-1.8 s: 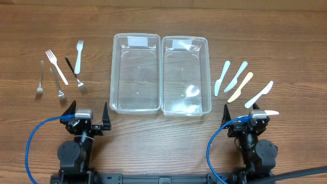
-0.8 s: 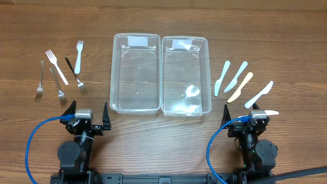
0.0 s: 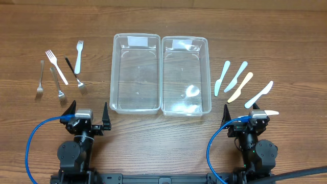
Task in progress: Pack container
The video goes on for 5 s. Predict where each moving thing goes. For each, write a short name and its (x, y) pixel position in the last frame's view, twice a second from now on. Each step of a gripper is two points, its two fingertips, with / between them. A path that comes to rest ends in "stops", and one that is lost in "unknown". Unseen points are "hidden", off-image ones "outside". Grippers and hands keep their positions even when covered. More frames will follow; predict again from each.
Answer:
robot's left gripper: (76, 102)/(105, 103) (76, 102)/(105, 103) (76, 102)/(105, 103) (76, 102)/(105, 103) (76, 102)/(105, 103) (76, 102)/(105, 103) (76, 102)/(105, 103) (76, 102)/(104, 103) (70, 102)/(100, 101) (55, 96)/(88, 92) (66, 85)/(97, 84)
robot's right gripper: (226, 106)/(253, 105) (226, 106)/(253, 105) (226, 106)/(253, 105) (226, 106)/(253, 105) (229, 105)/(255, 106) (228, 106)/(253, 110) (233, 103)/(258, 108) (238, 99)/(263, 107) (248, 102)/(270, 117) (250, 105)/(270, 123) (243, 113)/(257, 134)

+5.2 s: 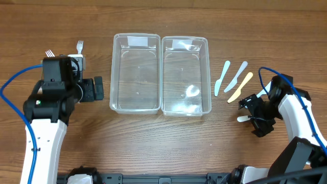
white plastic knife: (258, 116) (258, 116) (258, 116) (258, 117) (259, 118) (259, 118) (267, 94) (210, 62) (187, 73) (183, 75) (183, 75)
robot's right gripper: (240, 110)/(253, 131) (244, 111)/(254, 133) (243, 112)/(253, 133) (244, 117)/(252, 131) (247, 121)/(250, 127) (248, 121)/(250, 125) (256, 108)/(258, 111) (204, 70)/(208, 70) (183, 84)/(189, 84) (187, 55)/(203, 56) (270, 50)/(290, 69)

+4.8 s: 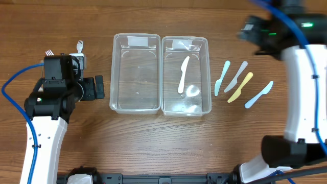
light blue plastic knife: (259, 95) (259, 95) (259, 95) (259, 95) (259, 95) (259, 95) (259, 94) (257, 93) (229, 67) (189, 74) (187, 80)
robot's right gripper: (249, 34)/(273, 49) (258, 76)/(275, 93) (246, 91)/(261, 107) (248, 91)/(262, 107) (250, 96)/(261, 108) (254, 92)/(260, 99) (256, 93)/(259, 96) (256, 95)/(257, 96) (236, 51)/(237, 51) (189, 74)/(190, 74) (185, 66)/(197, 66)

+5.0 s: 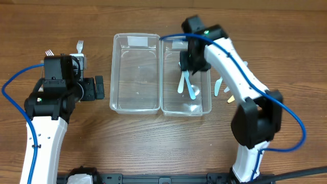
robot's right gripper: (185, 66)/(197, 66) (260, 52)/(274, 64) (247, 79)/(259, 89) (243, 81)/(255, 91) (241, 78)/(253, 88) (244, 77)/(254, 85) (247, 80)/(255, 85) (248, 80)/(253, 84) (250, 80)/(253, 82) (251, 68)/(251, 68) (248, 57)/(256, 62)

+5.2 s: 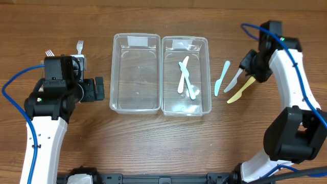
yellow plastic knife: (242, 89) (242, 89) (242, 90) (245, 93) (245, 93) (245, 90) (220, 64) (181, 81) (173, 86) stops
robot's right gripper: (244, 71)/(254, 78) (239, 84)/(248, 92) (240, 88)/(249, 96) (243, 91)/(246, 94) (244, 92)/(246, 93) (245, 89)/(246, 91) (208, 60)/(210, 60) (179, 78)/(189, 77) (214, 30)/(228, 35) (247, 50)/(261, 59) (236, 65)/(248, 74)

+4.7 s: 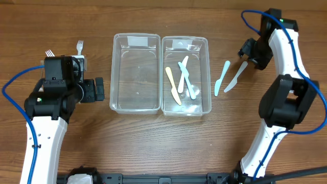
pale grey plastic knife: (236, 77) (236, 77) (236, 75) (237, 70) (239, 64) (203, 56) (185, 79) (180, 83) stops
robot's right gripper: (241, 58)/(255, 67) (234, 68)/(247, 77) (238, 76)/(243, 80) (240, 78)/(241, 79) (240, 57)/(241, 58) (190, 56)/(192, 56) (182, 75)/(192, 75) (230, 32)/(246, 40) (222, 69)/(237, 76) (218, 72)/(233, 79) (218, 76)/(231, 82)

